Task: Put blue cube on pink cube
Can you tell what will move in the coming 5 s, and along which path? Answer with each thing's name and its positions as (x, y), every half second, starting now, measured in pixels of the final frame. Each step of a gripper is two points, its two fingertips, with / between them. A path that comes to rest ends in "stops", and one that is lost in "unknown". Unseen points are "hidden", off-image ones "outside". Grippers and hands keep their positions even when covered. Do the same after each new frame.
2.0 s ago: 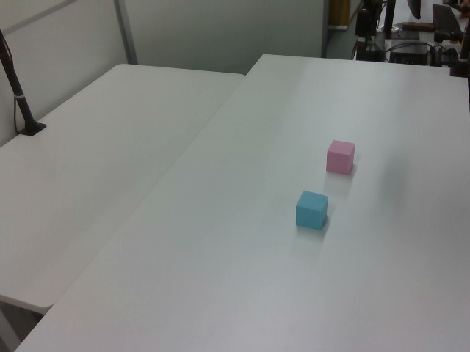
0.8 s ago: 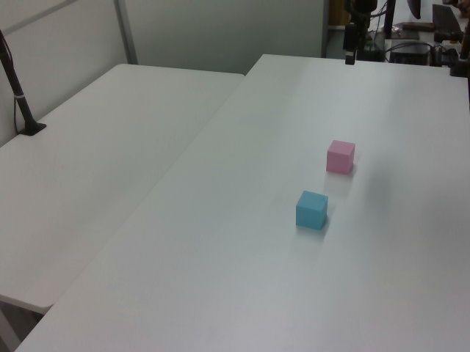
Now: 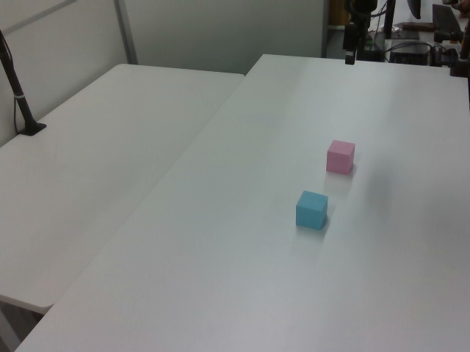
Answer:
blue cube: (312, 210) (312, 210) (312, 210) (312, 210) (312, 210) (312, 210) (312, 210) (312, 210) (312, 205) (311, 198) (323, 141)
gripper: (360, 49)/(351, 64) (360, 49)/(351, 63) (360, 48)/(351, 63) (359, 51)/(349, 64) (355, 70)/(344, 84) (341, 105)/(329, 120) (334, 147)/(322, 165) (327, 189)/(314, 210) (326, 193)/(314, 214) (320, 194)/(313, 208) (335, 130)/(326, 142)

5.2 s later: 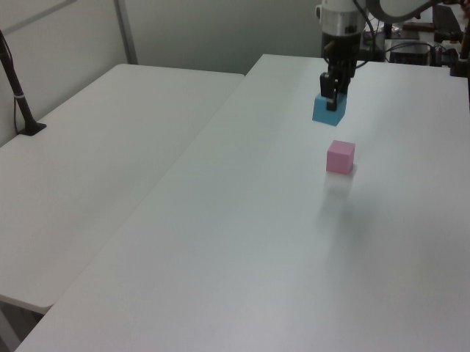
blue cube: (330, 108) (334, 96) (343, 109) (346, 126) (346, 132) stops
gripper: (342, 98)/(332, 108) (347, 85)/(337, 94) (355, 100)/(345, 110) (357, 118)/(349, 128) (355, 125)/(347, 136) (356, 126)/(347, 138) (357, 122)/(345, 138) (356, 104)/(342, 121) (362, 62)/(344, 77) (362, 41)/(350, 56) unknown

